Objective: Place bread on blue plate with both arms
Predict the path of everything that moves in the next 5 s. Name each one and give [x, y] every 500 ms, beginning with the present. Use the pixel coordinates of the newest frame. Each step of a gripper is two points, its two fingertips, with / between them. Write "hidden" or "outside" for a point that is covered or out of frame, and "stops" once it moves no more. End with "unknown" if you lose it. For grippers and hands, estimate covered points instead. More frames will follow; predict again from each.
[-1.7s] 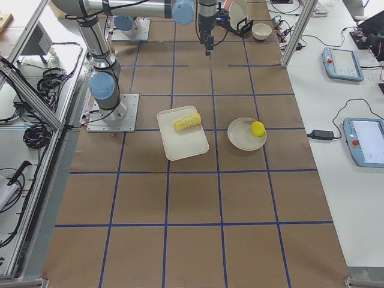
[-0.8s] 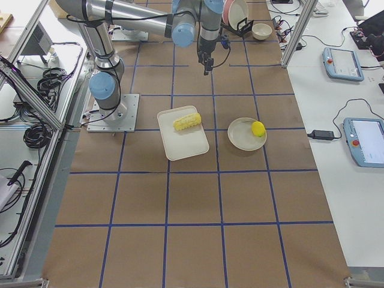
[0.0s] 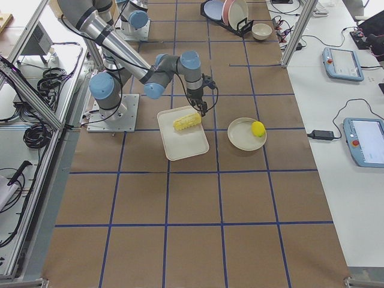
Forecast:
yellow ridged bread: [187, 122] [188, 119] [188, 117] [189, 115] [189, 95] [189, 73] [189, 53] [189, 52] [189, 51] [191, 51] [196, 52]
blue plate: [215, 10] [215, 10] [215, 10] [215, 10] [215, 9] [215, 9] [215, 9] [213, 10] [212, 26] [212, 42] [211, 50]
left gripper: [203, 116]/[201, 112] [201, 115]/[200, 111] [200, 114]/[198, 110] [199, 113]/[197, 110] [198, 95]/[197, 91] [197, 74]/[197, 70] [197, 55]/[197, 51] [197, 53]/[197, 50] [196, 53]/[197, 49] [199, 53]/[199, 50] [203, 54]/[204, 50]
right gripper: outside outside outside [217, 4]/[219, 2] outside outside outside outside [211, 27]/[212, 25] outside outside

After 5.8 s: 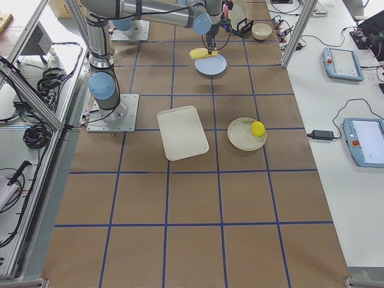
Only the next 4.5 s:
yellow ridged bread: [203, 53] [210, 53] [212, 57] [213, 61] stops
left gripper: [211, 55]/[211, 51] [217, 54]/[217, 50] [220, 58]/[220, 54] [223, 63]/[223, 58] [221, 61]/[221, 56] [218, 57]/[218, 52] [210, 61]/[210, 57] [205, 63]/[206, 59] stops

